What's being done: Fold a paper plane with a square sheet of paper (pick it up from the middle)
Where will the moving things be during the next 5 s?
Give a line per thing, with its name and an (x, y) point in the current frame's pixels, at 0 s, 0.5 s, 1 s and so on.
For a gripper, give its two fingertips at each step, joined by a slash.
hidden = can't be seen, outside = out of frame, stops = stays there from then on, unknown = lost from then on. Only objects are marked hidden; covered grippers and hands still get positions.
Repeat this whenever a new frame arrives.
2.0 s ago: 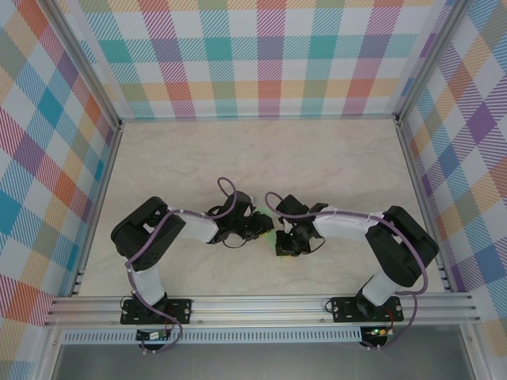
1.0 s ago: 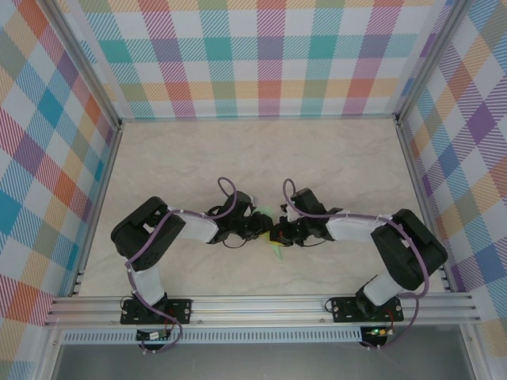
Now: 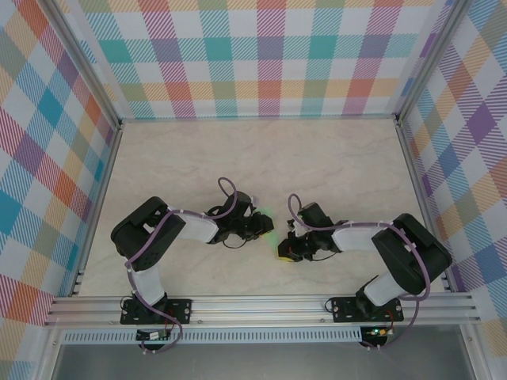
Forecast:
robot's left gripper: (270, 230)/(274, 228) (270, 230)/(274, 228) (270, 230)/(274, 228) (270, 230)/(274, 228) (270, 231)/(274, 228) (271, 230)/(274, 228) (271, 230)/(275, 228) (268, 218)/(274, 215) (266, 224)/(272, 222) (264, 226)/(270, 223) (261, 221)/(266, 218)
robot's right gripper: (277, 257)/(278, 257) (275, 248)/(277, 249) (275, 254)/(277, 254) (280, 259)/(281, 260) (278, 250)/(279, 250) (269, 241)/(270, 241) (272, 243)/(272, 243) stops

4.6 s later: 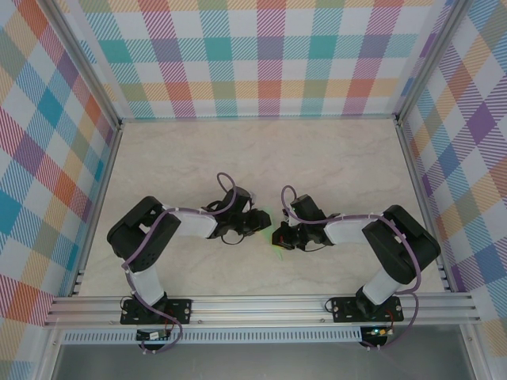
robot's left gripper: (264, 225)/(269, 223) (260, 220)/(265, 217) (254, 212)/(259, 209) (243, 202)/(249, 198) (255, 207)/(261, 204) (263, 220)/(269, 217) stops
robot's right gripper: (272, 244)/(272, 244) (272, 245)/(272, 245) (272, 245)/(272, 245) (272, 246)/(272, 246) (272, 246)/(272, 246) (272, 246)/(272, 246) (273, 247)/(274, 247) (270, 251)/(272, 252) (277, 259)/(279, 260) (283, 259)/(285, 260) (269, 242)/(271, 242)

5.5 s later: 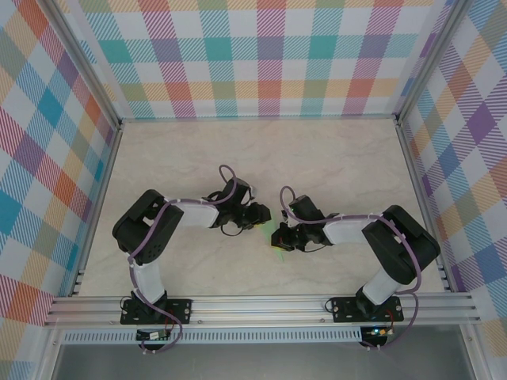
robot's left gripper: (264, 221)/(269, 218) (258, 215)/(264, 211) (245, 202)/(251, 198) (253, 207)/(259, 204) (265, 225)/(271, 223) (265, 226)/(271, 223) (265, 226)/(271, 224) (262, 224)/(270, 221) (247, 218)/(264, 213) (251, 223)/(270, 219) (253, 223)/(271, 218)
robot's right gripper: (271, 246)/(272, 246) (270, 246)/(271, 246) (270, 246)/(270, 246) (270, 245)/(270, 245) (270, 245)/(270, 245) (271, 249)/(273, 250) (278, 260)/(280, 260) (293, 259)/(300, 260) (301, 248)/(313, 251) (297, 242)/(313, 247) (297, 241)/(314, 247)

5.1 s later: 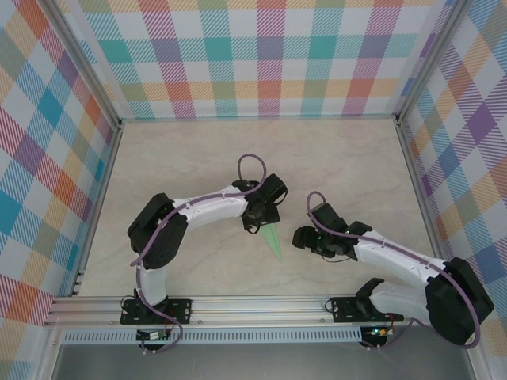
robot's left gripper: (254, 223)/(271, 219) (249, 229)/(254, 227) (244, 233)/(247, 232) (244, 233)/(248, 231) (245, 223)/(261, 215) (252, 227)/(253, 226) (248, 230)/(249, 230) stops
robot's right gripper: (297, 241)/(314, 246) (291, 238)/(307, 244) (274, 236)/(287, 240) (265, 238)/(280, 241) (273, 230)/(289, 233) (272, 235)/(287, 239) (264, 238)/(278, 240) (264, 237)/(280, 238) (261, 238)/(276, 239) (263, 241)/(273, 241) (262, 243)/(270, 242)

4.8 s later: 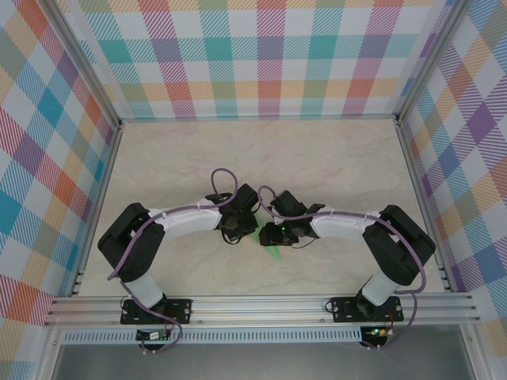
green paper plane: (262, 231) (261, 231) (268, 215) (271, 209) stops
robot's left gripper: (248, 231)/(249, 230) (248, 230)/(250, 229) (229, 224)/(233, 222) (217, 230)/(221, 227) (216, 231)/(221, 228) (216, 231)/(221, 228) (216, 231)/(221, 228) (211, 233)/(220, 228) (156, 207)/(187, 197) (137, 204)/(166, 194) (150, 197)/(178, 191)
robot's right gripper: (262, 242)/(271, 242) (263, 242)/(267, 242) (270, 220)/(272, 220) (271, 220)/(274, 220) (269, 221)/(275, 221) (265, 221)/(275, 221) (265, 218)/(280, 218) (275, 197)/(297, 197) (349, 195)/(377, 198) (337, 189)/(363, 190) (332, 186)/(358, 184)

